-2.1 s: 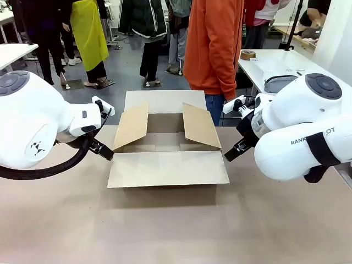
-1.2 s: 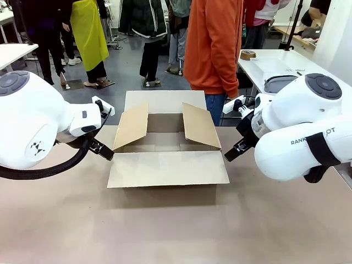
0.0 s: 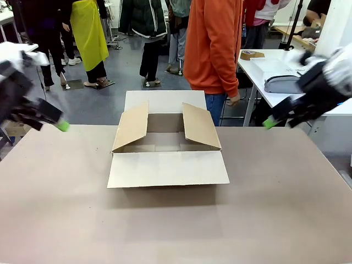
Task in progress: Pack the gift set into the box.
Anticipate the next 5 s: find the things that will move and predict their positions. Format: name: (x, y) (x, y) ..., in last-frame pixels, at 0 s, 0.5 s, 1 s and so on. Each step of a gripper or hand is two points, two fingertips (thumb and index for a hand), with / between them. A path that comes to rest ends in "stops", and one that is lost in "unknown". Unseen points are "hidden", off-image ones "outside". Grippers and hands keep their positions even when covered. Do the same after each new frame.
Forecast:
gray zippered pouch: (284, 84) (284, 84) (283, 76) (282, 65) (271, 59) hidden hidden hidden hidden hidden hidden
hand on the left: (235, 102)/(227, 105) (268, 66)/(260, 72) (281, 54)/(277, 58) (287, 51)/(288, 51) (273, 52)/(277, 51) (266, 59)/(269, 62) outside outside outside outside outside
robot's left gripper: (66, 130)/(42, 127) outside outside outside (72, 100)/(57, 121) (121, 127)/(99, 136) (135, 121)/(111, 129) (157, 105)/(131, 110) (154, 125)/(127, 123) (149, 133)/(124, 129) (144, 126)/(118, 121)
robot's right gripper: (288, 127)/(265, 127) outside outside outside (287, 113)/(269, 98) (240, 126)/(218, 121) (212, 111)/(188, 119) (224, 114)/(200, 121) (220, 114)/(195, 123) stops

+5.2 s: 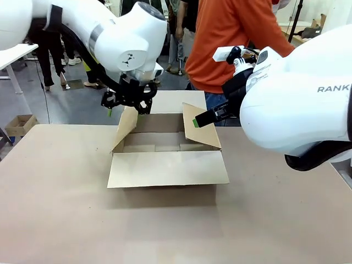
robot's left gripper: (138, 121)/(112, 116) (119, 108)/(91, 105) (104, 112)/(78, 117) (96, 125)/(73, 135) (98, 124)/(74, 132) stops
robot's right gripper: (220, 114)/(195, 123) (220, 114)/(195, 123) (220, 114)/(195, 123) (220, 114)/(195, 123) (218, 123)/(195, 132) (201, 115)/(177, 122) (200, 124)/(178, 134) (208, 119)/(187, 131) (224, 101)/(201, 114) (255, 92)/(229, 103) (259, 117)/(233, 118)

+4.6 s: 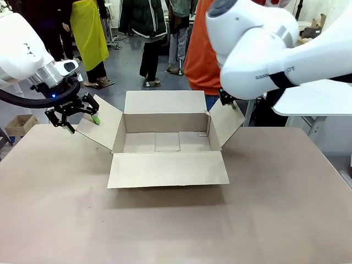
white plastic basket: hidden hidden (256, 62) (249, 65) (238, 76) (214, 78) (188, 77) (176, 84) (174, 95) (171, 106) (169, 118)
gray zippered pouch: hidden hidden (256, 57) (248, 60) (237, 71) (215, 73) (190, 71) (179, 77) (176, 88) (174, 99) (172, 111)
small white rectangular case: hidden hidden hidden hidden (246, 79) (225, 79) (199, 79) (188, 86) (186, 97) (184, 109) (182, 121)
hand on the left: outside outside (248, 53)/(251, 63) (233, 55)/(237, 63) (217, 66)/(220, 74) (190, 65)/(190, 72) (160, 61)/(155, 66) outside outside outside outside
hand on the right: outside (255, 41)/(261, 41) (256, 46)/(263, 47) (256, 50)/(263, 53) (252, 61)/(259, 65) (238, 65)/(243, 73) (221, 67)/(223, 80) (214, 73)/(215, 87) (213, 81)/(214, 93) (212, 88)/(214, 99) (211, 96)/(213, 105)
robot's left gripper: (98, 124)/(74, 132) (98, 124)/(74, 132) (98, 124)/(74, 132) (98, 124)/(74, 132) (98, 124)/(74, 132) (98, 124)/(74, 132) (98, 124)/(74, 132) (98, 124)/(74, 132) (98, 124)/(74, 132) (98, 124)/(74, 132) (97, 116)/(75, 128)
robot's right gripper: (259, 96)/(234, 105) (258, 124)/(233, 123) (257, 123)/(232, 122) (258, 122)/(233, 122) (258, 122)/(233, 122) (258, 122)/(233, 122) (258, 122)/(233, 122) (258, 122)/(233, 122) (258, 122)/(233, 122) (258, 122)/(233, 122) (262, 120)/(236, 115)

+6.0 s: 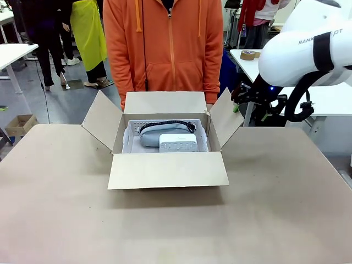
cardboard box: (168, 142) (168, 142) (168, 142) (168, 142) (168, 142) (168, 143) (168, 143) (171, 150) (170, 155) (168, 158) (168, 158)
hand on the left: outside (128, 102)/(126, 108) (108, 99)/(96, 100) (135, 116)/(133, 122) (131, 130)/(129, 134) (133, 134)/(129, 145) (134, 138)/(130, 157) (136, 132)/(124, 148) (144, 124)/(126, 135) (151, 119)/(132, 128) (151, 120)/(132, 130)
hand on the right: (208, 112)/(211, 118) (208, 114)/(211, 120) (233, 100)/(234, 113) (192, 116)/(195, 122) (204, 112)/(208, 115) (202, 113)/(211, 118) (201, 115)/(213, 121) (190, 120)/(202, 124) (191, 130)/(202, 137) (195, 135)/(207, 147) (193, 126)/(205, 138)
robot's left gripper: outside/(4, 107) outside/(3, 107) outside/(3, 107) outside/(3, 107) outside/(3, 107) outside/(3, 107) outside/(3, 107) outside/(3, 107) outside/(3, 107) outside/(3, 107) (63, 70)/(72, 104)
robot's right gripper: (261, 119)/(236, 112) (254, 105)/(232, 92) (290, 106)/(287, 80) (297, 114)/(295, 88) (299, 112)/(297, 86) (298, 112)/(297, 86) (298, 112)/(297, 86) (298, 112)/(297, 86) (298, 112)/(297, 86) (298, 113)/(297, 86) (230, 128)/(223, 108)

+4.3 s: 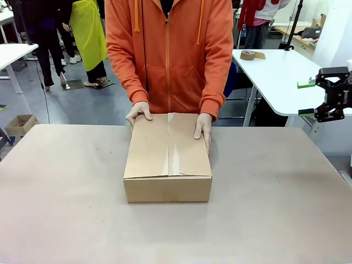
hand on the left: (151, 119)/(132, 128) (151, 120)/(132, 129) (151, 120)/(132, 131) (152, 120)/(132, 131) (152, 120)/(132, 131) (152, 120)/(132, 131) (152, 120)/(132, 131) (152, 120)/(133, 131) (152, 120)/(133, 131) (152, 120)/(133, 131) (156, 117)/(143, 126)
hand on the right: (196, 138)/(208, 151) (194, 129)/(206, 141) (192, 120)/(203, 132) (192, 120)/(204, 132) (193, 120)/(204, 131) (193, 120)/(204, 131) (193, 120)/(204, 131) (192, 120)/(204, 131) (192, 120)/(204, 131) (192, 120)/(204, 131) (192, 117)/(202, 126)
robot's left gripper: outside/(3, 107) (21, 64)/(31, 99) (80, 84)/(88, 117) (76, 78)/(84, 110) (85, 75)/(105, 89) (114, 126)/(123, 113) (124, 125)/(127, 108) (141, 140)/(142, 120) (147, 149)/(148, 130) stops
robot's right gripper: (298, 112)/(297, 86) (274, 116)/(270, 92) (214, 136)/(206, 119) (218, 134)/(209, 119) (202, 121)/(200, 126) (189, 113)/(192, 124) (188, 120)/(190, 130) (182, 133)/(187, 150) (185, 133)/(187, 148) stops

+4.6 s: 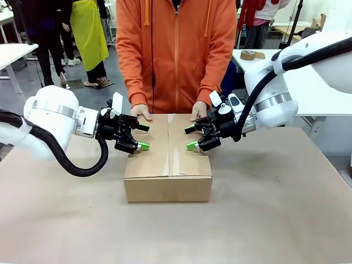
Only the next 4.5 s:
brown tape roll: (248, 55) (248, 55) (248, 55) (248, 55) (251, 57) (227, 69) (182, 72) (180, 79) (179, 86) (177, 92)
hand on the left: (152, 120)/(133, 131) (157, 116)/(146, 125) (171, 118)/(165, 125) (192, 115)/(185, 120) (211, 92)/(203, 98) (233, 66)/(230, 84) (177, 79)/(181, 85) (175, 117)/(176, 122) (173, 154)/(171, 158) (172, 191)/(167, 195)
hand on the right: (192, 120)/(204, 131) (193, 117)/(201, 124) (206, 97)/(213, 101) (232, 64)/(239, 65) (246, 53)/(257, 53) (224, 63)/(235, 65) (176, 61)/(184, 81) (175, 72)/(183, 88) (174, 83)/(182, 95) (173, 94)/(181, 102)

